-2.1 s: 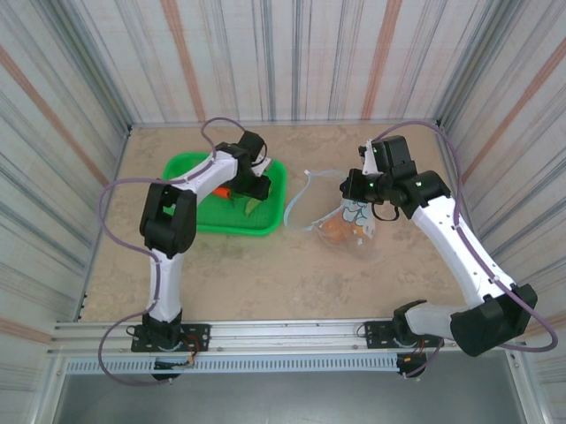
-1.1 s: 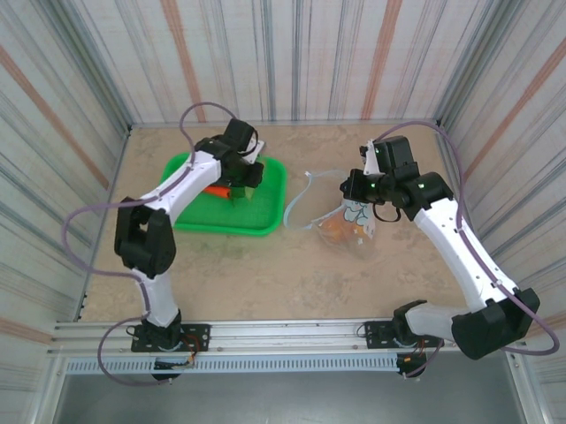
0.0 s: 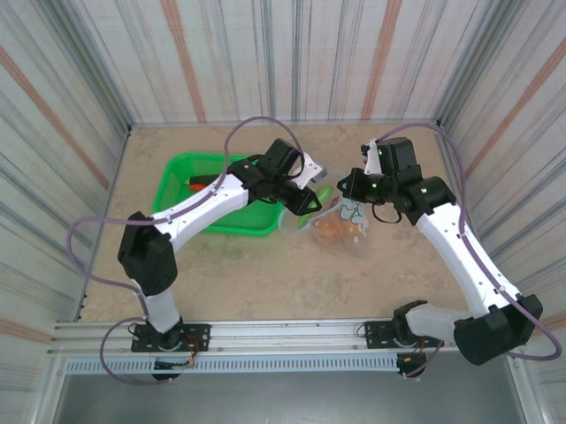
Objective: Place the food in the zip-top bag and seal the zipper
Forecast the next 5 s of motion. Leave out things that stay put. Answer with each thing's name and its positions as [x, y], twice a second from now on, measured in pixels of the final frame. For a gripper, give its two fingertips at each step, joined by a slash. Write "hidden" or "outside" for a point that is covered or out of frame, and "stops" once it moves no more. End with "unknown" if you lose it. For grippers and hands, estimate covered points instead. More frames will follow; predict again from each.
light green cucumber: [316, 205] [330, 202] [339, 221] [342, 219] [340, 220] [340, 219] stops
dark purple eggplant: [209, 180] [209, 180] [209, 180] hidden [209, 180] [209, 180] [210, 180] [210, 180] [209, 184] [212, 178] [241, 169]
orange carrot with green leaves: [218, 191] [218, 191] [218, 191] [218, 191] [218, 191] [218, 191] [218, 192] [216, 194] [211, 200] stops
robot's left gripper: [313, 203]/[319, 208] [328, 198]/[344, 198] [324, 199]/[342, 198] [278, 170]/[292, 168] [216, 175]/[231, 165] [204, 186]/[213, 173] [205, 190]/[211, 177] [207, 185]/[212, 174] [207, 189]/[211, 183] [200, 175]/[205, 169] [241, 167]/[248, 164]
robot's right gripper: [339, 185]/[339, 185] [337, 182]/[337, 182] [340, 181]/[340, 181] [343, 184]/[343, 184] [328, 198]/[328, 198] [333, 192]/[333, 192] [337, 190]/[337, 190] [337, 190]/[337, 190] [339, 190]/[339, 190] [341, 186]/[341, 187] [336, 189]/[336, 189]

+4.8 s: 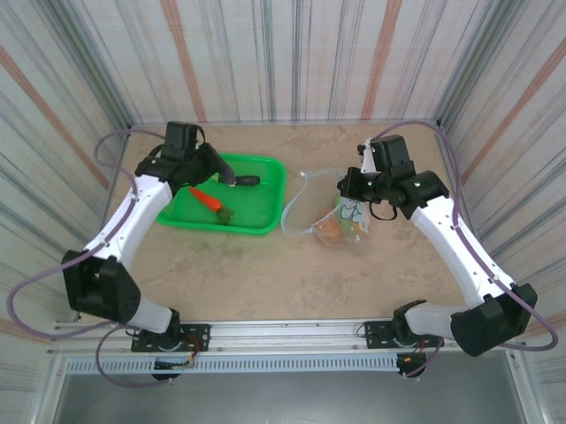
light green cucumber: [343, 216] [342, 216] [339, 216] [339, 213] [343, 210] [337, 210] [334, 206] [332, 203] stops
dark purple eggplant: [218, 164] [275, 177] [309, 183] [318, 185] [329, 197] [328, 197] [323, 196] stops
robot's left gripper: [214, 166]/[220, 161] [270, 181]/[277, 180] [308, 188]/[315, 188] [316, 197]/[323, 196] [321, 202]/[338, 201] [311, 192]/[329, 192] [251, 170]/[268, 164] [199, 194]/[215, 180] [200, 197]/[214, 185] [200, 205]/[212, 194] [201, 201]/[207, 196]
robot's right gripper: [339, 186]/[339, 186] [333, 191]/[333, 191] [331, 186]/[331, 186] [336, 174]/[336, 174] [335, 173]/[336, 173] [338, 174]/[339, 174] [338, 177]/[339, 177] [339, 179]/[339, 179] [341, 182]/[341, 182] stops

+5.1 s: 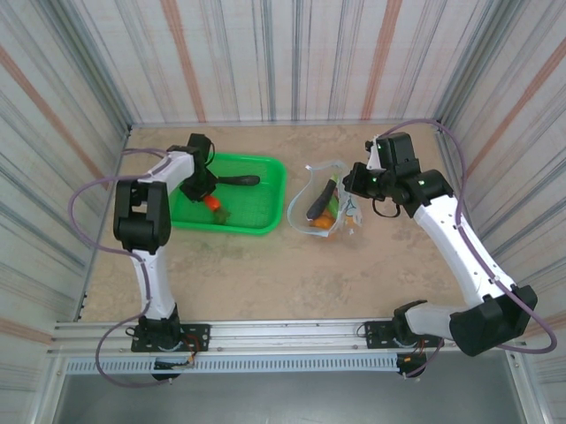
light green cucumber: [333, 201] [335, 200] [335, 207] [336, 211] [342, 210] [343, 209] [341, 210] [336, 211] stops
orange carrot with green leaves: [210, 201] [211, 182] [257, 155] [309, 172] [321, 192] [327, 208] [327, 210] [323, 204] stops
clear zip-top bag: [327, 201] [329, 203] [326, 204] [330, 205] [337, 202] [339, 201] [336, 201] [329, 202] stops
orange oval toy food: [326, 226] [329, 229] [326, 233] [327, 234] [334, 231] [337, 231] [334, 231] [326, 229] [323, 229] stops
robot's left gripper: [201, 199]/[207, 195] [202, 167]/[208, 161] [264, 148]/[271, 145] [309, 163]/[317, 161] [322, 184]/[330, 183] [324, 199]/[347, 198] [329, 188]/[353, 190] [308, 183]/[335, 185] [281, 175]/[302, 175] [276, 200]/[292, 200] [299, 192]/[299, 192]

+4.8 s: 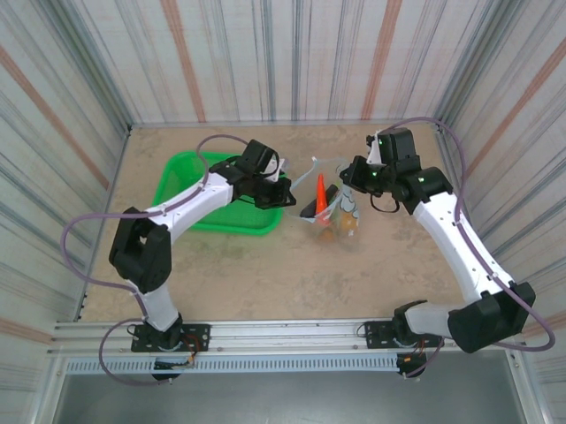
light green cucumber: [336, 212] [329, 206] [322, 200] stops
dark purple eggplant: [320, 201] [316, 201] [311, 201] stops
dark purple eggplant: hidden hidden hidden [236, 180] [236, 180] [236, 180] [233, 177] [229, 165] [241, 157] [280, 165] [309, 179]
clear zip-top bag: [327, 202] [321, 198] [314, 194] [310, 192] stops
orange oval toy food: [325, 230] [316, 218] [306, 206] [300, 199] stops
robot's left gripper: [294, 203]/[294, 203] [297, 178]/[297, 177] [266, 180]/[283, 175] [212, 169]/[225, 154] [223, 189]/[226, 172] [231, 184]/[232, 172] [227, 184]/[228, 178] [216, 167]/[217, 160] [242, 139]/[245, 132] [300, 139]/[308, 137] [302, 164]/[316, 165]

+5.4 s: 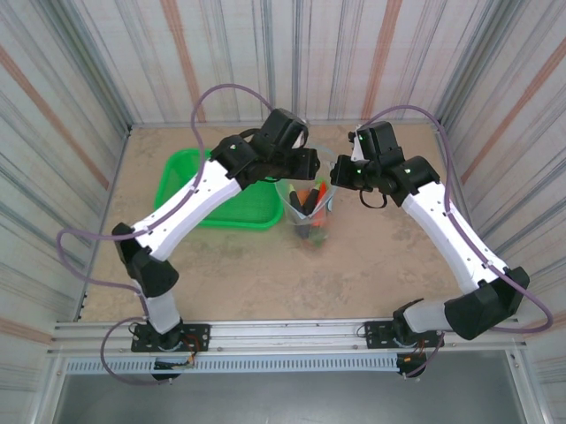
light green cucumber: [319, 196] [320, 195] [310, 190] [308, 201] [306, 208] [305, 210] [305, 214] [307, 219] [307, 223] [307, 228] [316, 204]
dark purple eggplant: [310, 202] [311, 202] [309, 208] [306, 220] [304, 228] [304, 230] [310, 236] [319, 244] [320, 246] [318, 246] [331, 212]
orange carrot with green leaves: [319, 209] [322, 209] [321, 208] [318, 217] [316, 221] [315, 223] [318, 228] [322, 233] [324, 238] [325, 242] [332, 202]
dark purple eggplant: [298, 210] [299, 213] [303, 224] [305, 235] [305, 242] [305, 244] [309, 246] [314, 248] [312, 248] [307, 245] [325, 214]
clear zip-top bag: [308, 193] [305, 195] [308, 205] [309, 214] [310, 221] [311, 224] [315, 224] [321, 224] [322, 223] [319, 222] [325, 194]
orange oval toy food: [302, 200] [303, 201] [298, 211] [296, 223] [295, 231] [294, 232] [293, 234] [290, 235] [289, 235] [288, 233] [303, 213]
robot's left gripper: [297, 165]/[318, 166] [243, 153]/[257, 151] [252, 170]/[268, 172] [255, 173]/[263, 181] [255, 194]/[263, 210] [271, 208]/[274, 221] [271, 206]/[272, 209] [278, 189]/[278, 189] [277, 192]/[277, 192] [281, 173]/[281, 174] [289, 163]/[289, 163]
robot's right gripper: [332, 174]/[332, 174] [331, 170]/[331, 170] [319, 181]/[319, 181] [316, 190]/[316, 190] [315, 185]/[315, 185] [314, 192]/[314, 192] [316, 190]/[316, 190] [317, 179]/[321, 167] [297, 194]/[298, 180] [285, 181]/[288, 169] [308, 158]/[313, 148]

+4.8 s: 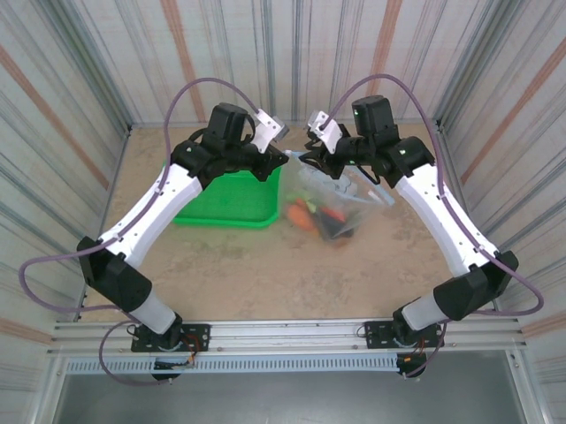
light green cucumber: [316, 210] [317, 193] [317, 207] [316, 211] [316, 218] [315, 218] [314, 217] [314, 217] [312, 219] [312, 222] [311, 224]
dark purple eggplant: [332, 223] [331, 196] [335, 208] [333, 210] [333, 216] [332, 216] [331, 215] [331, 215] [329, 216] [328, 219] [328, 221]
orange carrot with green leaves: [333, 213] [331, 185] [335, 195] [334, 197] [329, 200] [327, 201] [327, 201] [326, 204] [325, 206] stops
dark purple eggplant: [321, 223] [332, 201] [335, 214] [334, 217] [333, 222] [333, 222] [332, 221] [331, 221] [330, 223] stops
clear zip-top bag: [330, 200] [318, 185] [325, 198] [324, 203] [319, 210] [316, 212] [317, 212] [316, 214] [314, 215] stops
orange oval toy food: [301, 217] [308, 206] [310, 216] [309, 221] [309, 229] [308, 230] [307, 230] [307, 230] [306, 232] stops
robot's left gripper: [286, 159]/[286, 160] [293, 170]/[293, 170] [297, 180]/[297, 181] [294, 190]/[294, 190] [289, 201]/[289, 201] [287, 203]/[288, 203] [282, 198]/[286, 206] [290, 197]/[290, 198] [289, 198]/[289, 200] [289, 200]/[289, 200] [290, 204]/[290, 204]
robot's right gripper: [301, 159]/[306, 148] [302, 164]/[306, 153] [297, 173]/[298, 164] [296, 182]/[296, 176] [293, 198]/[292, 184] [292, 197]/[291, 192] [291, 195]/[291, 193] [291, 195]/[291, 193] [291, 195]/[291, 193] [290, 200]/[290, 192] [288, 200]/[287, 195]

